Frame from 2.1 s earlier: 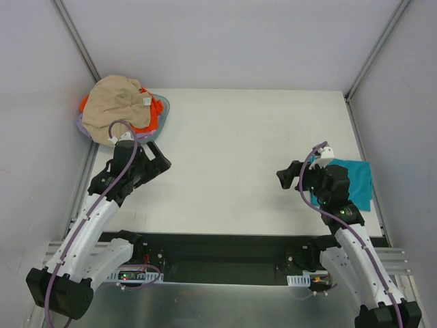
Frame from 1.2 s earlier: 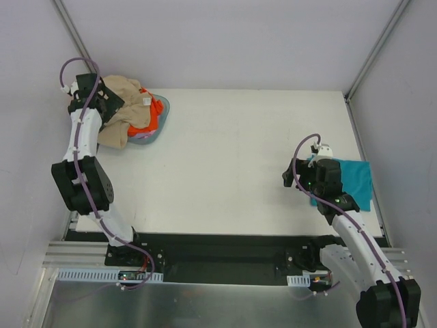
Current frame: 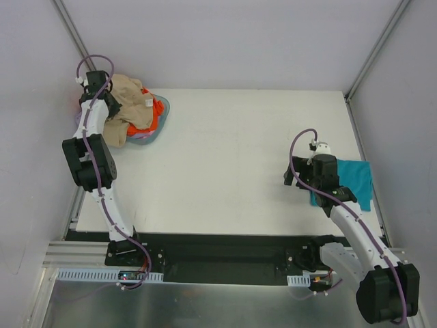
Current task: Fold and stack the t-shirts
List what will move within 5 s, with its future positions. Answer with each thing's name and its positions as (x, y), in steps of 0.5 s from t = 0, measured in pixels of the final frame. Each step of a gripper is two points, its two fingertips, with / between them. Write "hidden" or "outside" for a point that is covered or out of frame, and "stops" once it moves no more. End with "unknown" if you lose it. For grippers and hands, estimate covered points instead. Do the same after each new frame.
tan t-shirt: (123, 108) (134, 101) (181, 111) (230, 147) (226, 172) (224, 172) (222, 171) (222, 171) (222, 171) (221, 171) (218, 170)
robot's left gripper: (116, 112)/(117, 111) (130, 75)/(130, 75) (174, 63)/(174, 63) (217, 108)/(218, 108) (188, 153)/(210, 148) (208, 183)/(230, 184) (242, 206)/(258, 210) (244, 207)/(250, 208) (244, 207)/(248, 208) (241, 207)/(242, 208) (218, 203)/(219, 203)
robot's right gripper: (285, 174)/(307, 177) (280, 171)/(302, 172) (280, 171)/(300, 170) (285, 171)/(307, 172) (282, 174)/(303, 177) (283, 173)/(304, 178) (287, 174)/(308, 180) (289, 174)/(310, 182) stops

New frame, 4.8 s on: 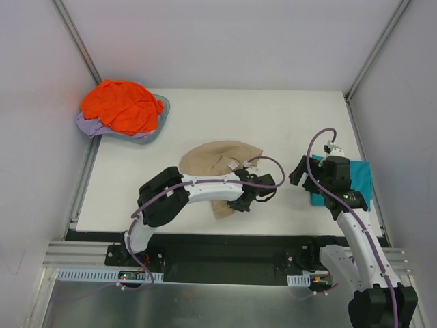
tan t-shirt: (218, 170) (217, 169) (206, 169) (205, 169) (204, 169) (205, 159) (215, 166) (215, 179) (218, 171) (216, 156) (212, 160)
robot's left gripper: (232, 206)/(233, 206) (194, 178)/(194, 178) (158, 179)/(159, 179) (158, 180)/(158, 180) (158, 180)/(158, 180) (147, 159)/(147, 159) (90, 127)/(90, 127) (127, 119)/(128, 119) (168, 125)/(168, 125) (167, 99)/(167, 99) (144, 103)/(144, 102)
robot's right gripper: (290, 175)/(311, 182) (281, 173)/(301, 180) (254, 147)/(269, 154) (247, 168)/(263, 174) (249, 174)/(252, 175) (253, 143)/(253, 143) (319, 104)/(319, 104) (317, 135)/(317, 135) (294, 157)/(294, 157) (288, 140)/(288, 140) (294, 158)/(294, 158)

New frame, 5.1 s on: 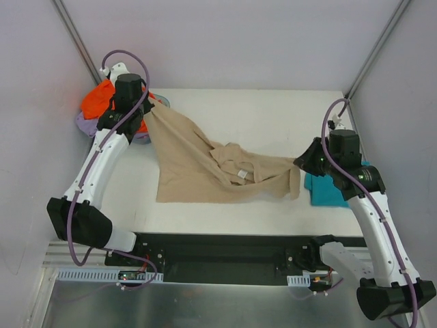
tan t-shirt: (210, 163) (199, 186) (199, 186) (204, 182) (215, 172) (224, 166) stops
robot's left gripper: (142, 101)/(143, 101) (149, 111)/(169, 104) (145, 142)/(168, 131) (156, 191)/(177, 180) (165, 187)/(184, 176) (175, 180)/(194, 170) (148, 179)/(169, 165) (146, 199)/(157, 191) (152, 200)/(157, 196) (156, 197)/(156, 197) (154, 196)/(155, 196)
robot's right gripper: (296, 161)/(296, 161) (283, 148)/(303, 158) (270, 170)/(292, 175) (226, 190)/(247, 187) (240, 171)/(259, 178) (260, 147)/(277, 158) (290, 138)/(311, 148) (300, 167)/(321, 180) (300, 171)/(322, 183) (299, 177)/(320, 190) (286, 213)/(308, 224)

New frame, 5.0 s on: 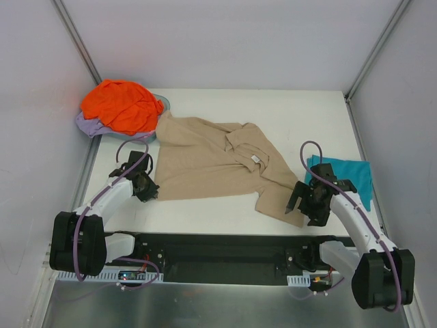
tan t-shirt: (225, 165) (225, 165) (222, 164) (235, 149) (240, 159) (234, 164) (244, 105) (252, 74) (242, 132) (238, 158) (237, 165)
robot's left gripper: (155, 196)/(155, 196) (153, 198)/(154, 198) (153, 196)/(153, 195) (144, 142)/(144, 142) (60, 102)/(61, 102) (61, 79)/(61, 79) (135, 25)/(135, 24) (128, 31)/(128, 30) (160, 169)/(160, 169) (162, 195)/(162, 195) (153, 210)/(153, 210)
robot's right gripper: (287, 212)/(308, 223) (292, 219)/(305, 225) (295, 221)/(296, 221) (310, 147)/(310, 147) (414, 115)/(414, 115) (433, 91)/(433, 91) (366, 9)/(366, 9) (382, 25)/(382, 25) (311, 170)/(312, 171) (306, 210)/(306, 211) (316, 218)/(317, 218)

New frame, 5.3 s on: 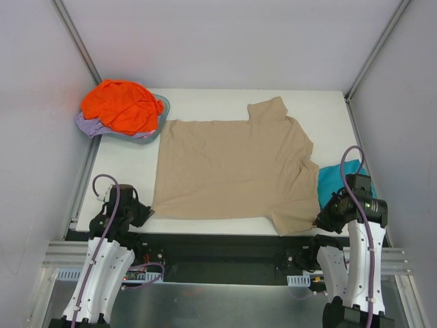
tan t-shirt: (237, 169) (235, 153) (247, 156) (226, 197) (230, 182) (229, 180) (227, 175) stops
robot's left gripper: (151, 211)/(152, 211) (142, 187)/(143, 186) (75, 114)/(75, 114) (18, 104)/(18, 104) (145, 113)/(145, 113) (164, 116)/(165, 116) (157, 119)/(174, 106) (167, 131)/(187, 120) (178, 179)/(197, 170) (175, 182)/(195, 173) (175, 184)/(194, 175)
robot's right gripper: (315, 224)/(316, 225) (324, 182)/(325, 182) (399, 121)/(400, 121) outside (329, 88)/(331, 90) (303, 106)/(304, 106) (288, 115)/(304, 122) (288, 143)/(306, 149) (292, 151)/(299, 153) (307, 146)/(307, 146) (308, 135)/(321, 137)

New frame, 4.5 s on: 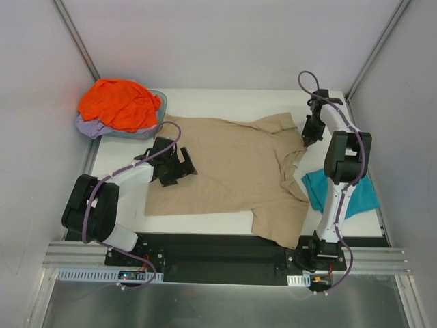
tan t-shirt: (228, 172) (228, 173) (227, 173) (225, 174) (220, 178) stops
robot's left gripper: (175, 182)/(195, 173) (175, 184)/(194, 175) (171, 188)/(191, 179) (165, 195)/(183, 182) (152, 201)/(172, 188) (154, 181)/(174, 169) stops
robot's right gripper: (307, 146)/(307, 146) (308, 135)/(321, 137) (266, 164)/(288, 165) (248, 208)/(270, 208) (243, 206)/(266, 204) (252, 129)/(272, 135) (255, 130)/(267, 134) (257, 128)/(258, 129) (252, 115)/(253, 115) (247, 103)/(265, 109) (256, 122)/(276, 126)

